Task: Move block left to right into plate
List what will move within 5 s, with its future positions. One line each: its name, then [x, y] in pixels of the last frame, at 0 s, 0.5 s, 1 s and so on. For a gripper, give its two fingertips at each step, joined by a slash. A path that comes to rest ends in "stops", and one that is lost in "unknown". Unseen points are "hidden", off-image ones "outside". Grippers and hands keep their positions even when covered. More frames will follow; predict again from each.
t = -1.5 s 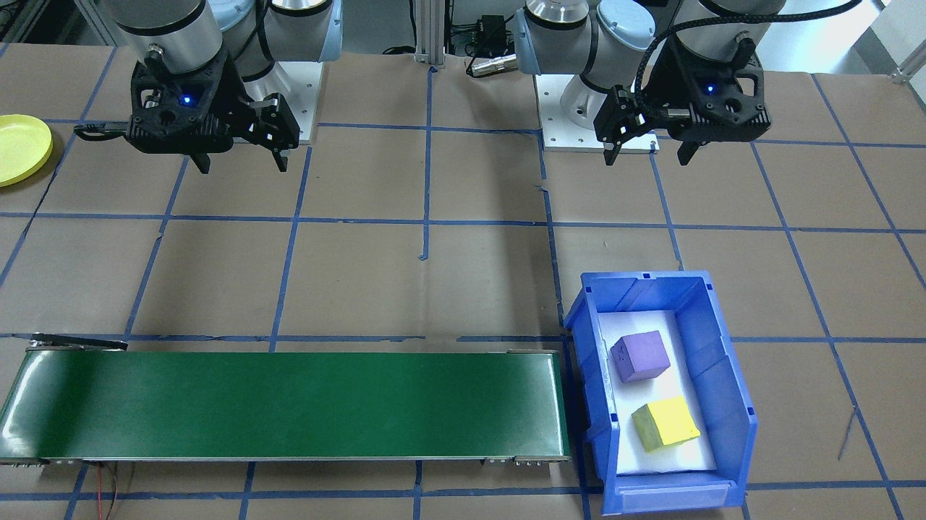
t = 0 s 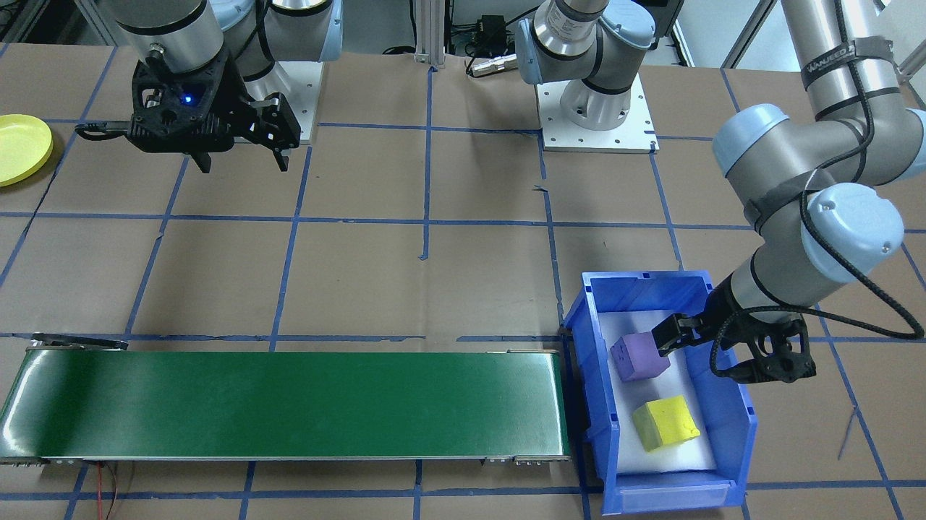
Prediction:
purple block: [639, 355] [639, 355] [639, 355] [647, 353] [653, 345] [645, 337] [567, 384] [537, 397] [510, 404] [483, 401] [459, 400]
left gripper: [204, 172]/[282, 169] [205, 172]/[283, 169] [205, 172]/[283, 169] [205, 172]/[284, 169] [205, 172]/[284, 169] [206, 172]/[284, 170] [207, 172]/[285, 170] [207, 172]/[285, 170] [205, 174]/[284, 172] [201, 199]/[280, 194] [210, 297]/[285, 291]
right gripper: [660, 348]/[719, 368] [643, 352]/[699, 368] [627, 356]/[678, 367] [631, 355]/[675, 363] [640, 344]/[681, 351] [628, 328]/[672, 336] [550, 377]/[592, 384] [518, 394]/[560, 401] [507, 392]/[553, 402] [547, 363]/[604, 383] [619, 399]/[680, 422]

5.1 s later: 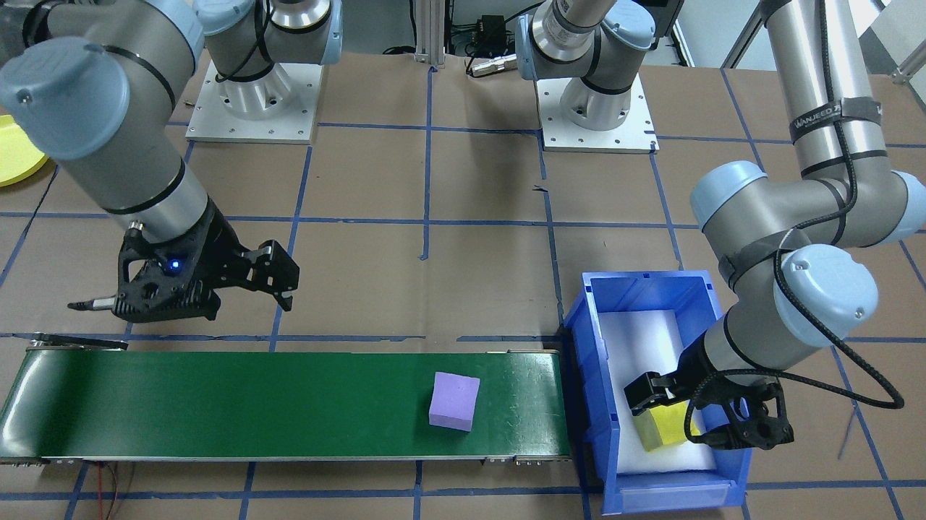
purple block: [454, 400] [430, 400] [407, 400] [383, 400] [359, 401] [335, 402] [313, 404] [262, 390] [165, 352] [68, 314] hidden
yellow block: [666, 423] [670, 423] [674, 422] [678, 422] [663, 396] [625, 388] [572, 393] [535, 398] [522, 403] [509, 408] [487, 408]
left gripper: [211, 316]/[287, 309] [227, 350]/[299, 342] [244, 383]/[312, 374] [260, 416]/[325, 406] [287, 413]/[329, 399] [294, 411]/[328, 399] [287, 411]/[325, 403] [243, 395]/[284, 390] [144, 354]/[184, 348] [45, 314]/[84, 307] outside
right gripper: [632, 406]/[694, 429] [640, 408]/[698, 429] [649, 411]/[701, 428] [657, 413]/[704, 428] [641, 386]/[692, 398] [602, 376]/[653, 388] [548, 380]/[595, 393] [512, 382]/[558, 395] [505, 379]/[553, 394] [497, 376]/[547, 393] [536, 291]/[598, 302]

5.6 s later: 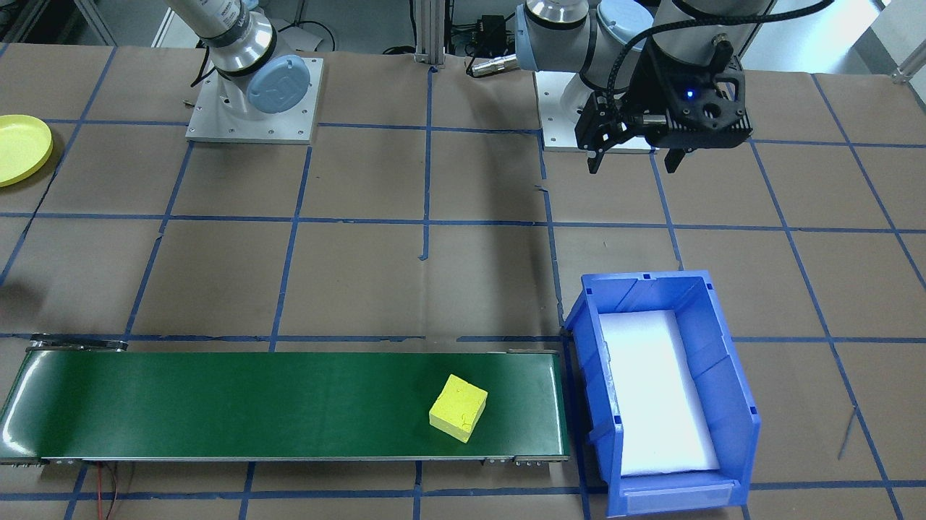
yellow block: [457, 407] [445, 407] [412, 407] [386, 407] [362, 407] [338, 407] [314, 407] [290, 407] [266, 407] [242, 407] [218, 408]
left gripper: outside outside outside outside outside outside outside [61, 373]/[115, 376] [86, 380]/[137, 384] [111, 386]/[159, 391] [131, 392]/[176, 398]
right gripper: [593, 172]/[670, 172] [597, 163]/[674, 165] [613, 155]/[691, 158] [615, 158]/[693, 161] [613, 164]/[690, 166] [611, 168]/[688, 171] stops

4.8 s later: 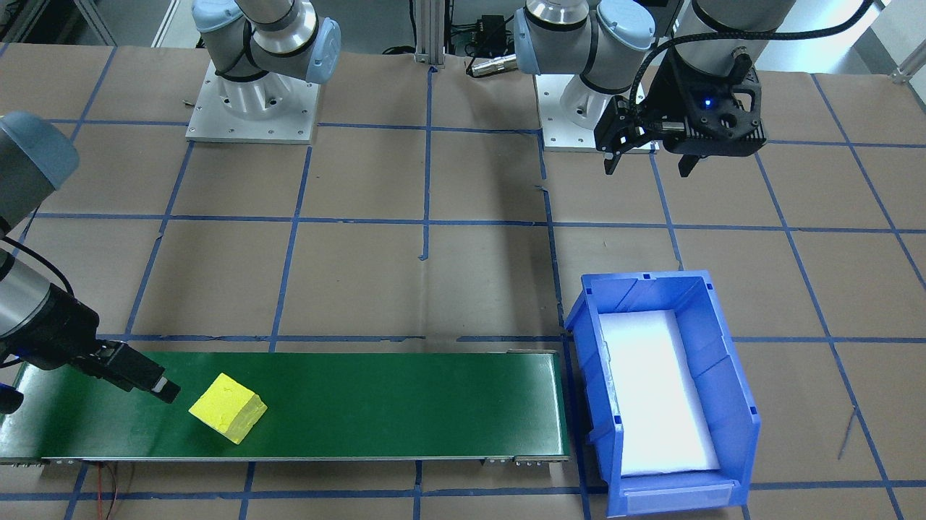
yellow block: [227, 407] [201, 408] [175, 409] hidden hidden hidden hidden hidden [3, 159] stops
left gripper: [127, 390]/[174, 396] [137, 396]/[180, 401] [146, 402]/[187, 406] outside outside outside outside outside outside outside outside

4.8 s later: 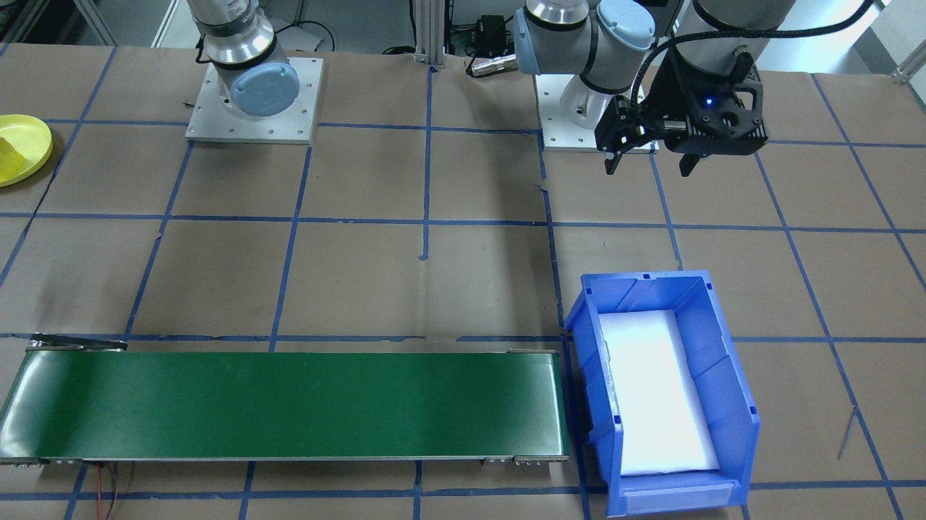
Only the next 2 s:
left gripper: outside outside [88, 205]/[179, 198] [116, 204]/[205, 198] [170, 202]/[254, 199]

